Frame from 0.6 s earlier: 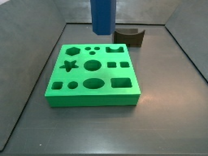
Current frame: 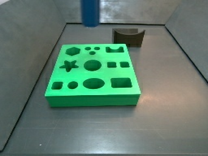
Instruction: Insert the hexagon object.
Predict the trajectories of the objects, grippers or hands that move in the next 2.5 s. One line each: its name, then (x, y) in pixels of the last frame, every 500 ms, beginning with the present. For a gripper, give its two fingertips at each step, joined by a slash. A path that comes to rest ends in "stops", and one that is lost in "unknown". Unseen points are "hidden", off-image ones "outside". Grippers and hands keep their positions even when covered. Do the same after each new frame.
blue hexagonal peg: (90, 3) (75, 14) (69, 24) (70, 33) (72, 41) (73, 46)
green shape board: (93, 73) (93, 73) (93, 73) (95, 75) (97, 76) (98, 77)
robot gripper: outside outside (57, 12)/(75, 15) (58, 20)/(77, 24) (62, 30)/(80, 34) (63, 36)/(81, 40)

